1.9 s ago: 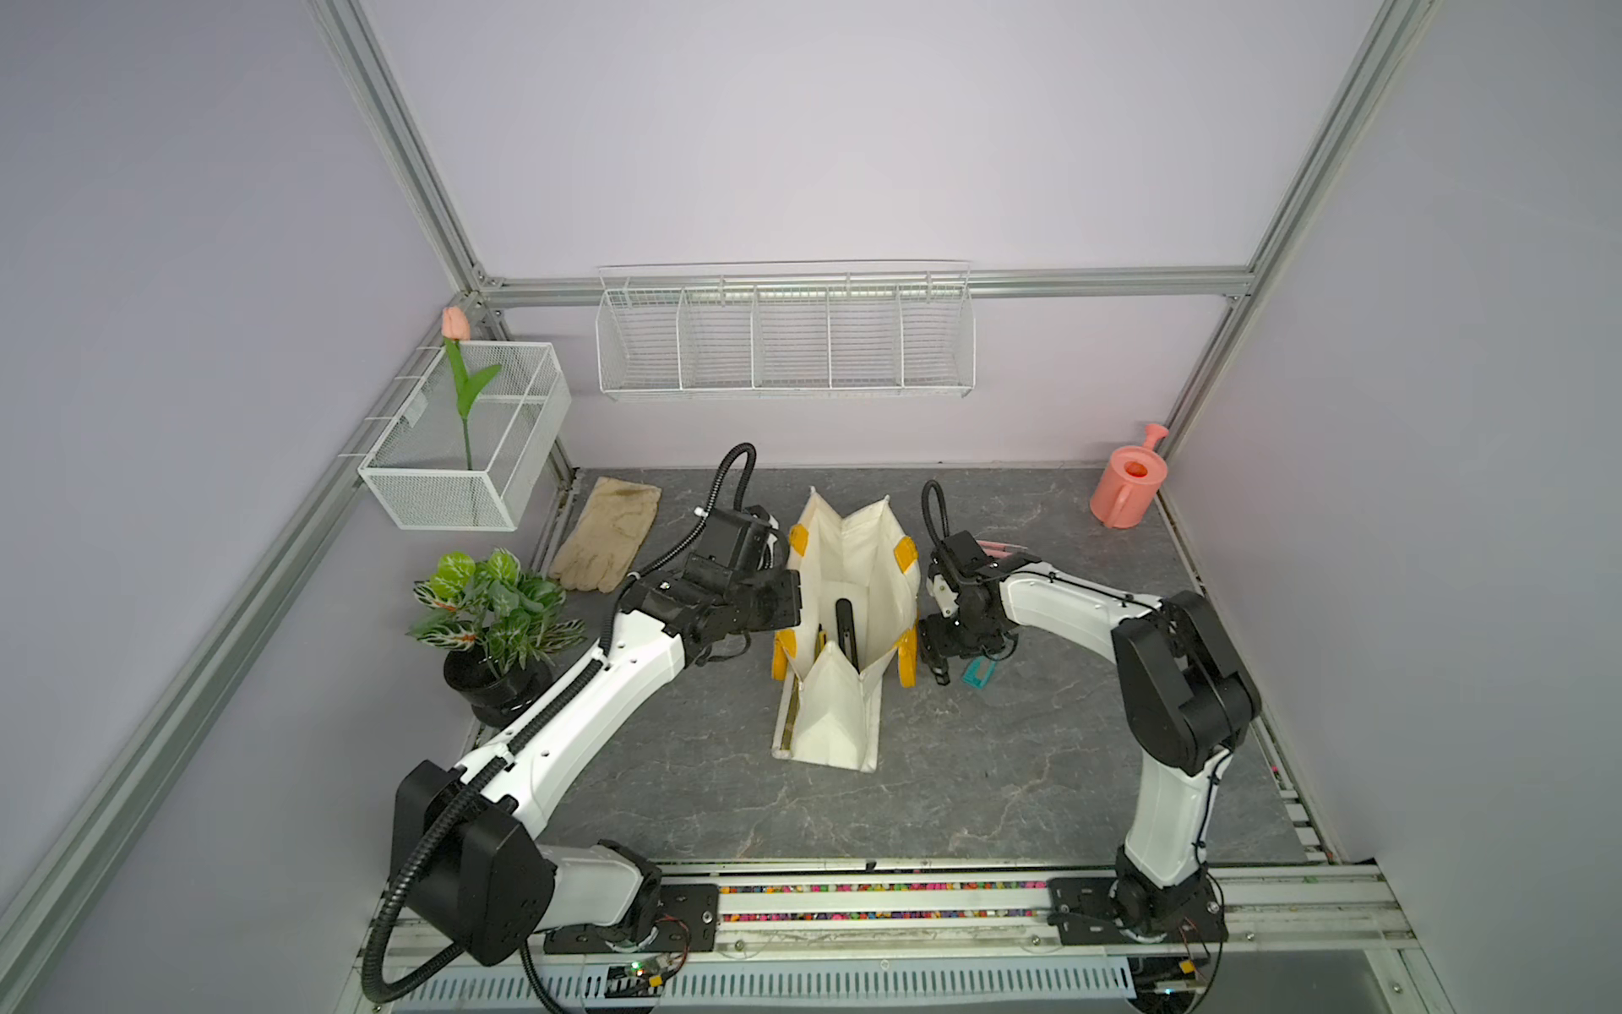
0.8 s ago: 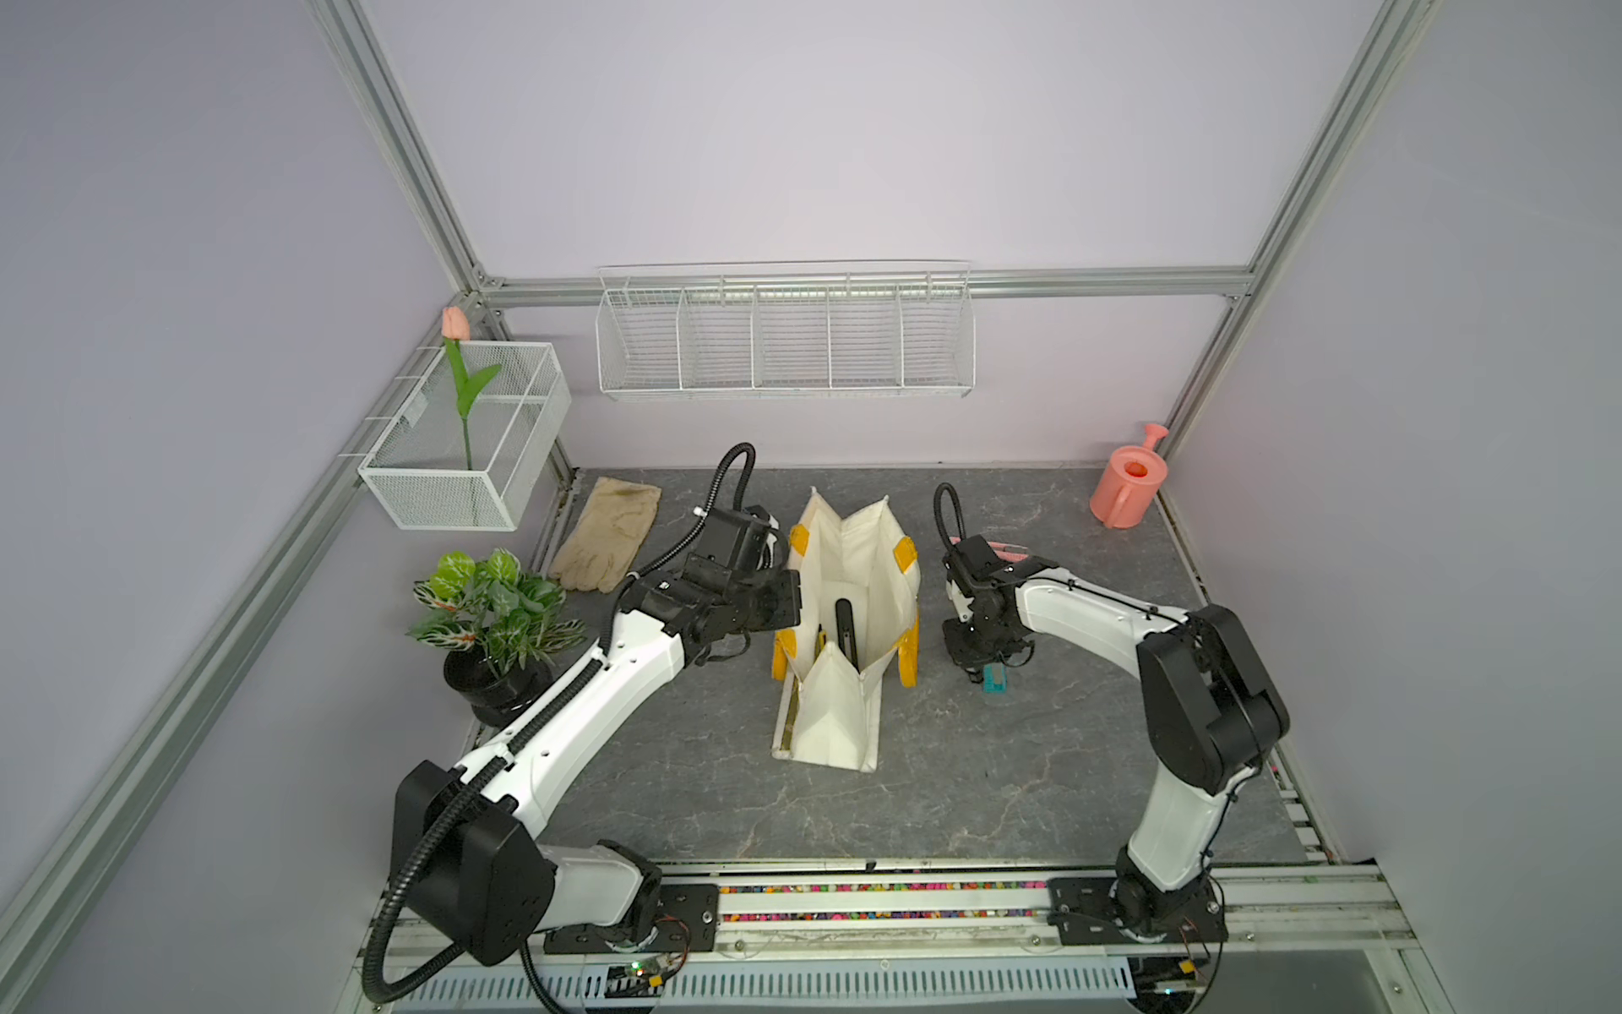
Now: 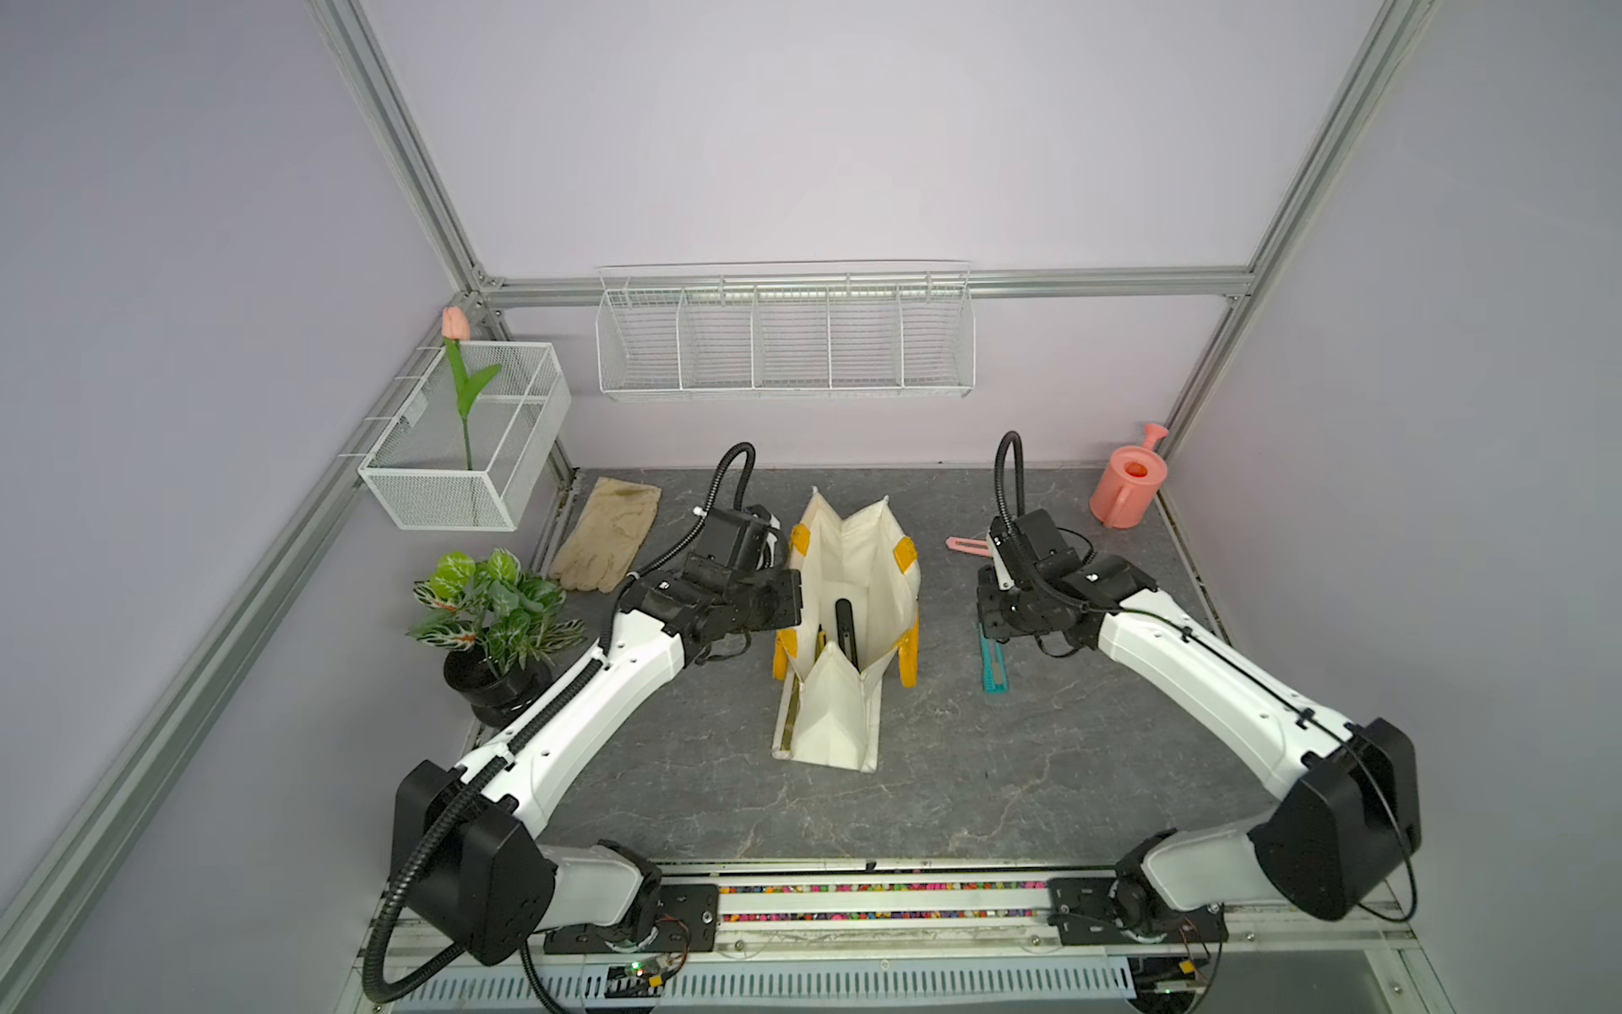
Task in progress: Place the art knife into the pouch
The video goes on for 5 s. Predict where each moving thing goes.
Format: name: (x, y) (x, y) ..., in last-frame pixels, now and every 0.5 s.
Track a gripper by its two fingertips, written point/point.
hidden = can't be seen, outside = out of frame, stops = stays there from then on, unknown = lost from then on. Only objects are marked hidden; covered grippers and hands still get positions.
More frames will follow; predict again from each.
black art knife: (988, 603) (930, 527) (841, 588) hidden hidden hidden (831, 646) (831, 646) hidden hidden hidden
robot's right gripper: (985, 612)/(1004, 610) (922, 535)/(942, 531) (838, 593)/(855, 587) (828, 629)/(844, 622) (831, 651)/(847, 644) (823, 632)/(851, 620) (905, 560)/(940, 550) (994, 633)/(1037, 632) (972, 664)/(1010, 664) (980, 666)/(999, 666) (985, 651)/(998, 652)

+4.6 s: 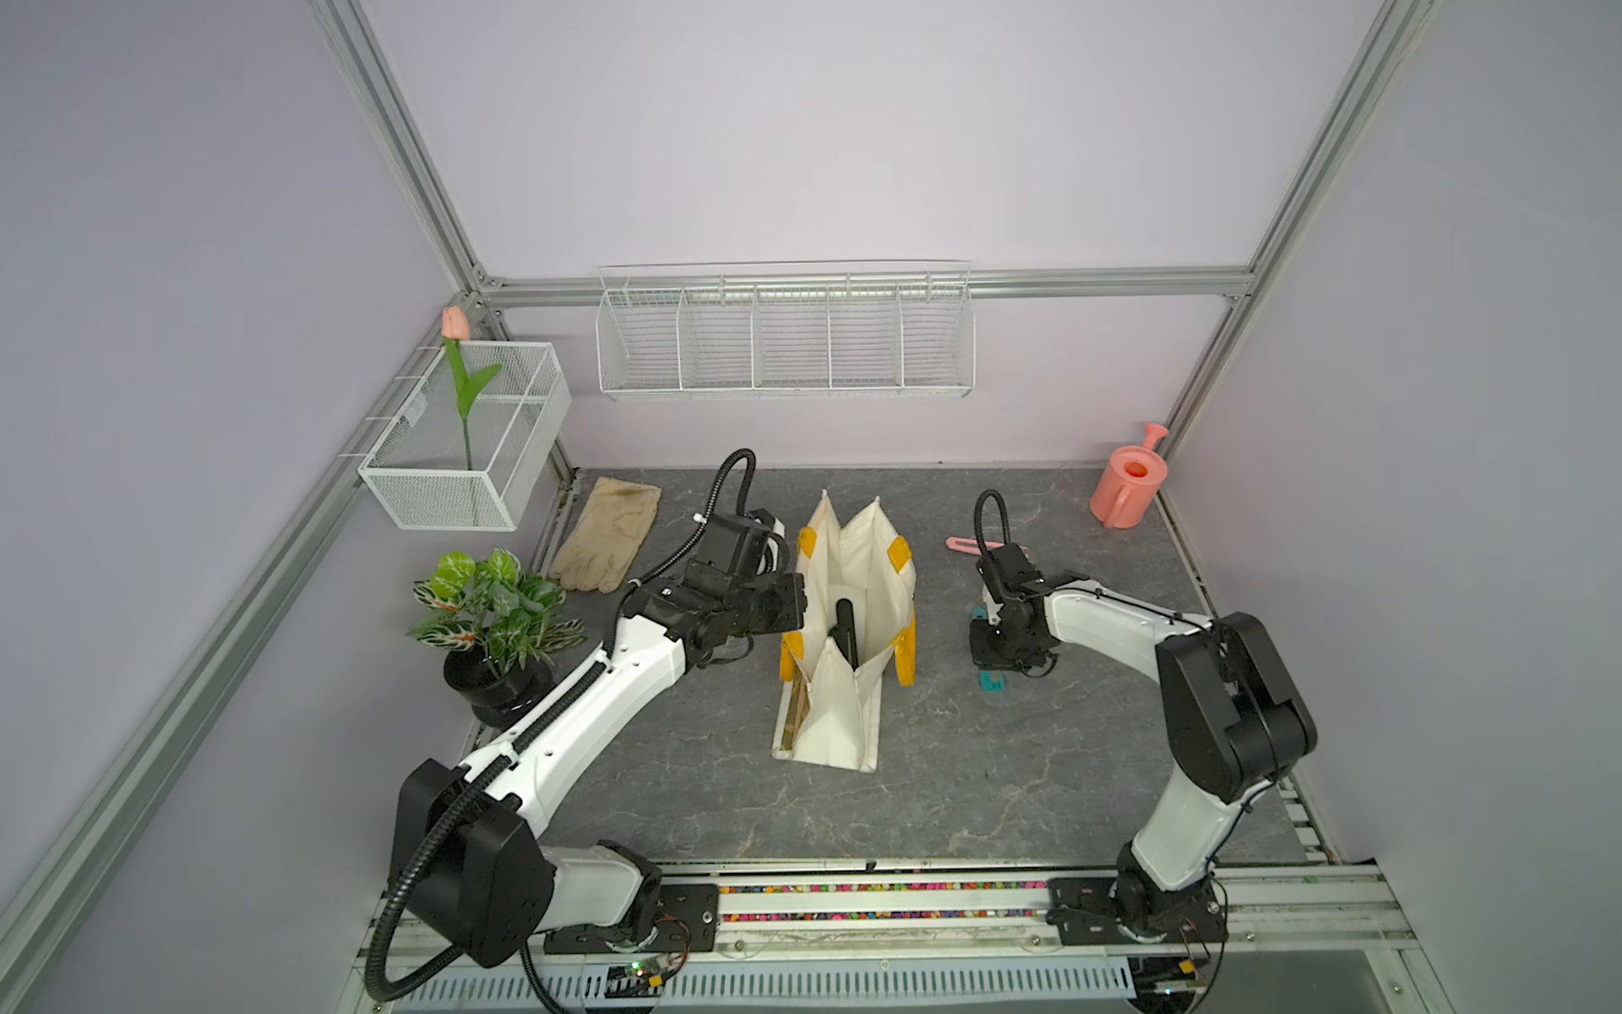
teal art knife: (983, 649) (979, 649) (975, 649) (973, 649) (973, 649) (977, 649) (982, 628) (977, 584) (921, 537) (885, 565) (854, 612)
robot's right gripper: (979, 663)/(996, 663) (992, 635)/(995, 635) (986, 610)/(1020, 609) (964, 644)/(995, 643) (961, 654)/(986, 652) (968, 651)/(985, 650) (977, 644)/(994, 642) (974, 580)/(993, 578) (923, 530)/(942, 526) (839, 559)/(857, 552) (832, 614)/(849, 606)

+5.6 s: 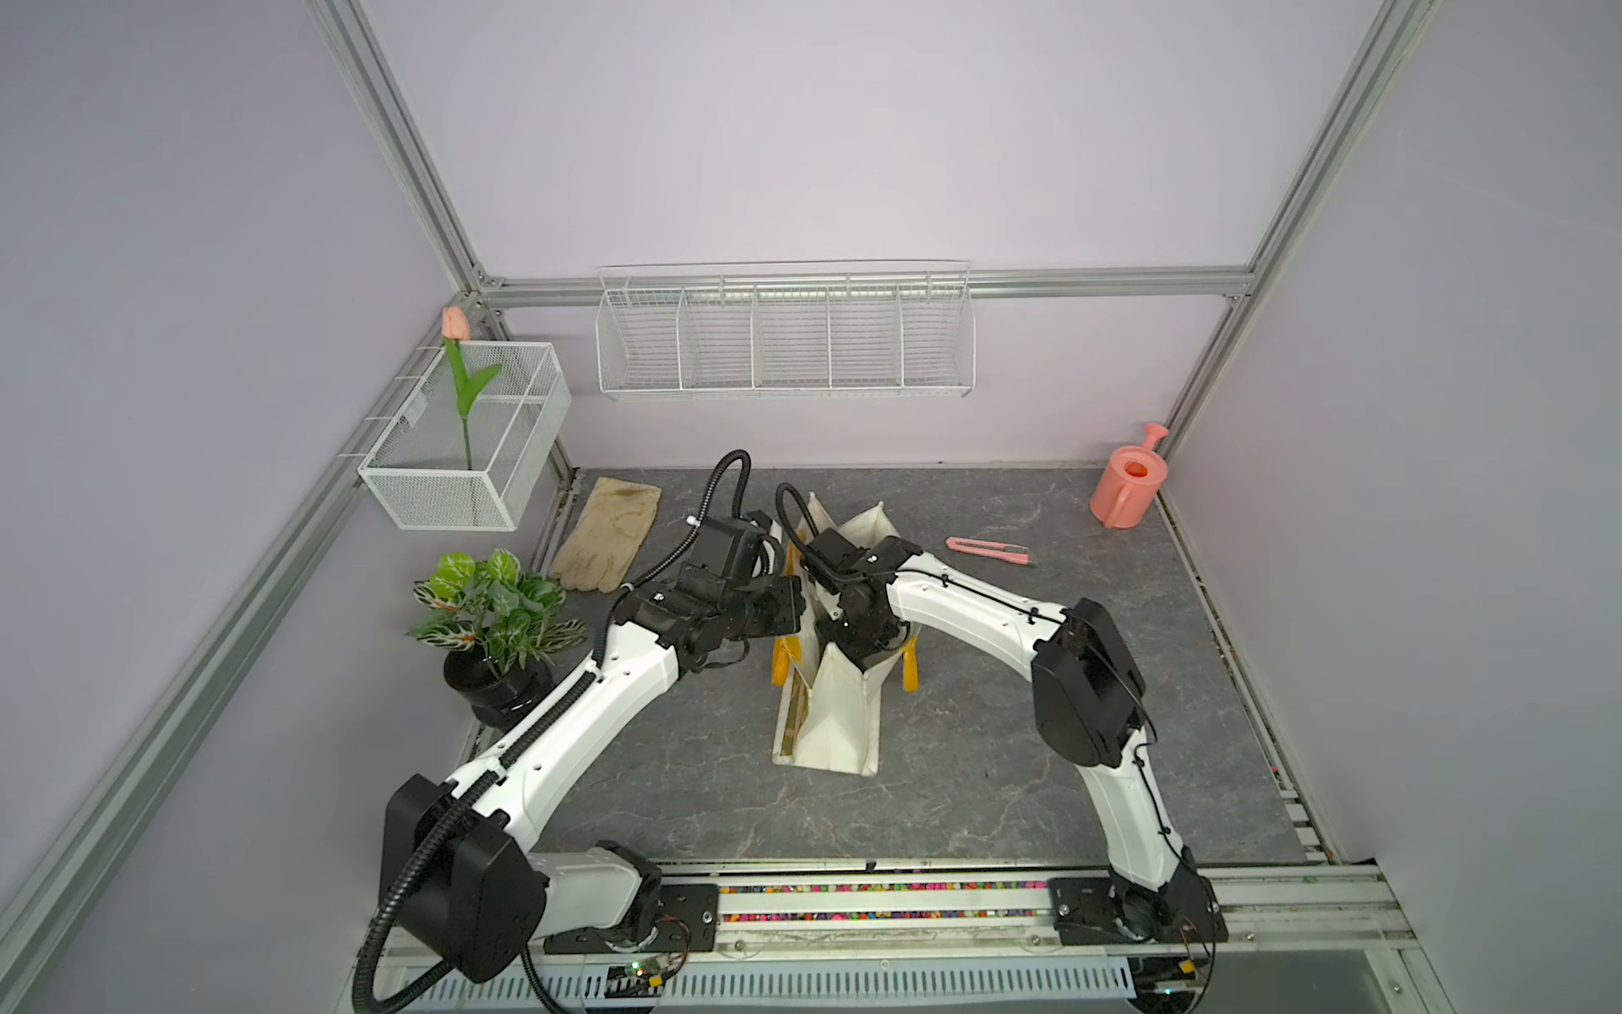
robot's right gripper: (837, 660)/(853, 652) (830, 658)/(859, 644) (844, 572)/(886, 555) (971, 533)/(1023, 531) (990, 509)/(1031, 516) (978, 527)/(1013, 535) (975, 562)/(1011, 570) (977, 560)/(1010, 565) (976, 552)/(1015, 561) (979, 552)/(1016, 560) (991, 571)/(1019, 572)

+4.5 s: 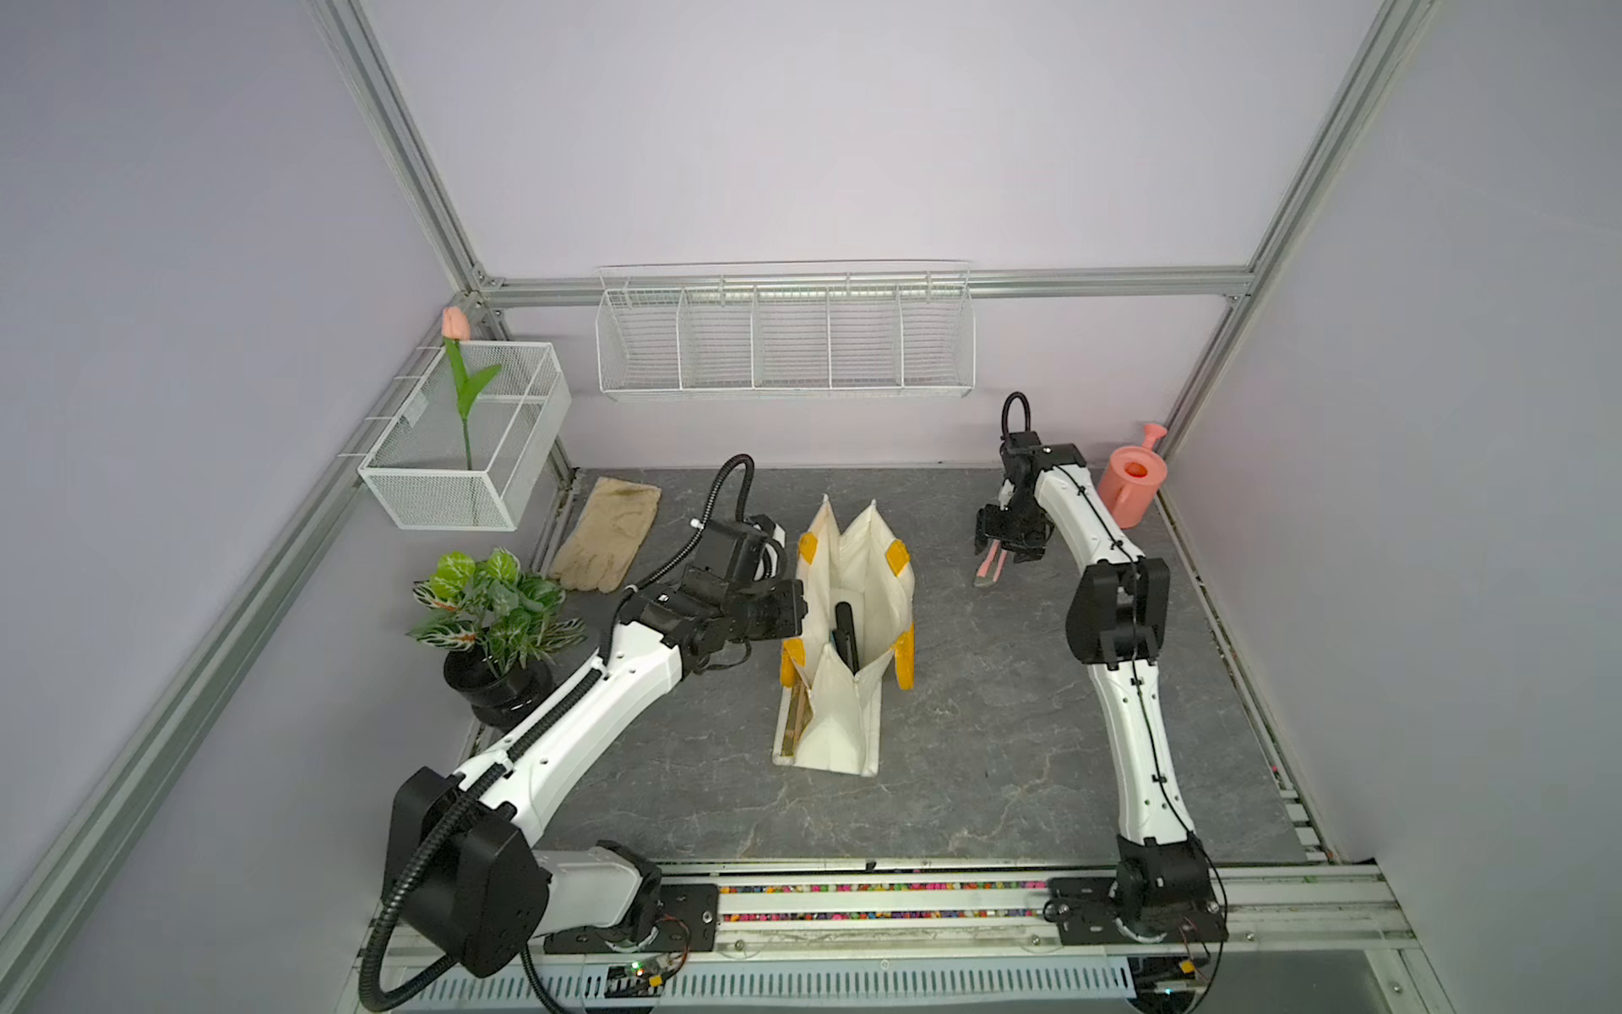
pink art knife: (996, 558) (996, 563) (996, 568) (996, 573) (996, 532) (966, 504) (875, 527) (836, 584) (841, 602) (852, 630) (859, 646)
robot's right gripper: (979, 552)/(1016, 560) (991, 571)/(1019, 572) (994, 577)/(1012, 577) (993, 592)/(1011, 592) (992, 556)/(1010, 556) (969, 519)/(990, 517) (874, 555)/(893, 548) (844, 614)/(863, 607) (837, 617)/(866, 606) (854, 592)/(888, 579) (892, 608)/(927, 595)

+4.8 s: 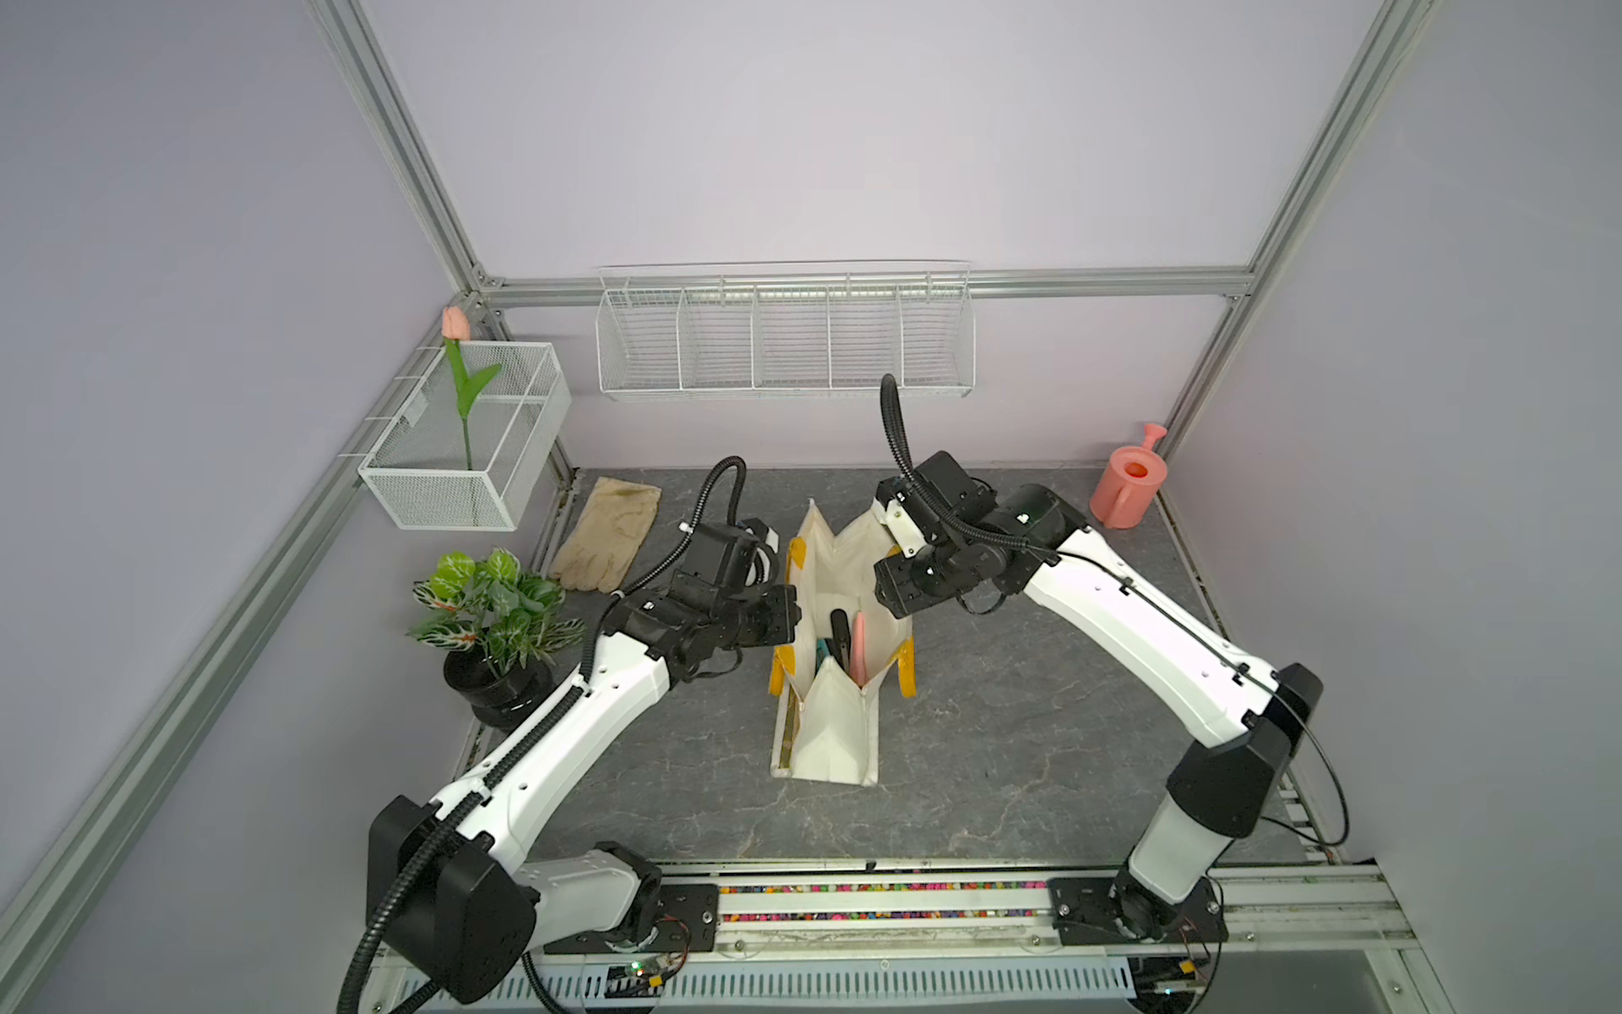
robot's left gripper: (797, 616)/(798, 616) (797, 615)/(798, 615) (826, 620)/(828, 620) (842, 615)/(844, 615) (849, 612)/(862, 611) (811, 589)/(842, 584) (786, 619)/(809, 616) (806, 624)/(828, 620) (821, 614)/(843, 610) stops
robot's right gripper: (879, 595)/(915, 581) (897, 609)/(916, 603) (880, 599)/(885, 597) (858, 575)/(862, 573) (862, 588)/(872, 582) (864, 585)/(897, 569) (852, 603)/(897, 583) (830, 618)/(874, 594) (840, 622)/(882, 597) (847, 616)/(876, 600) (861, 608)/(866, 605)

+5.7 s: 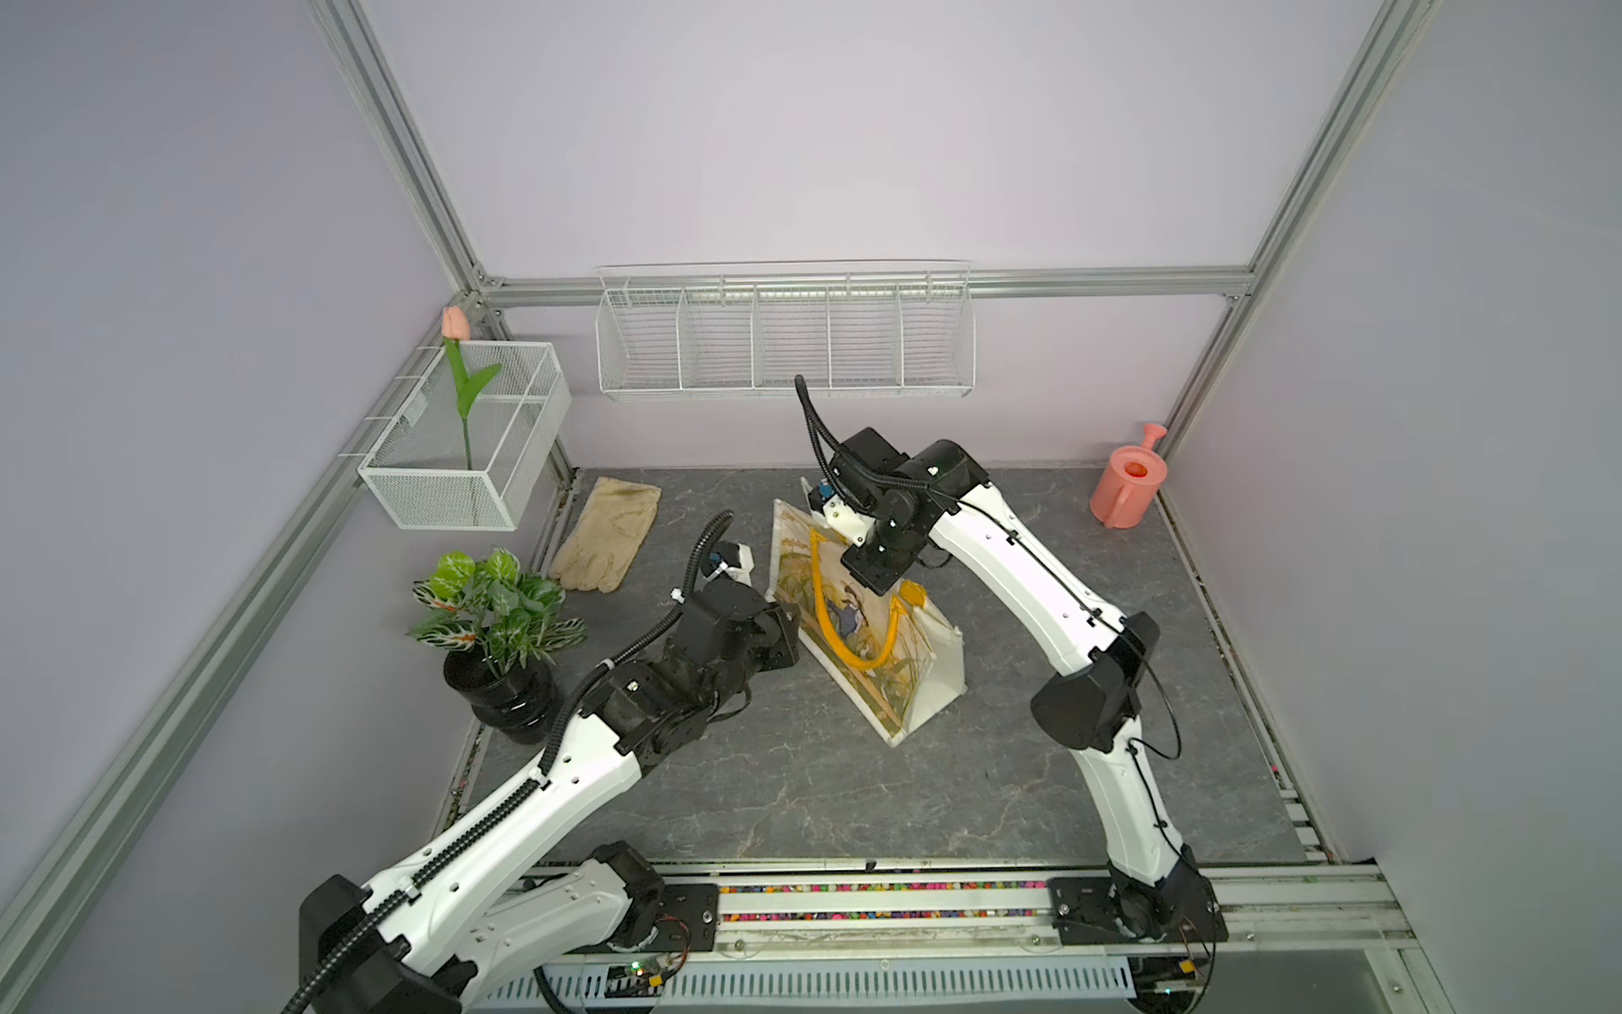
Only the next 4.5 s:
robot's left gripper: (774, 616)/(797, 610) (749, 620)/(774, 614) (720, 622)/(761, 611) (671, 610)/(732, 592) (628, 596)/(696, 571) (641, 591)/(706, 579) (611, 616)/(675, 601) stops
robot's right gripper: (869, 577)/(873, 573) (867, 577)/(870, 572) (868, 568)/(887, 546) (904, 529)/(948, 488) (1050, 567)/(1110, 561) (1070, 621)/(1128, 626) (1073, 605)/(1131, 612) stops

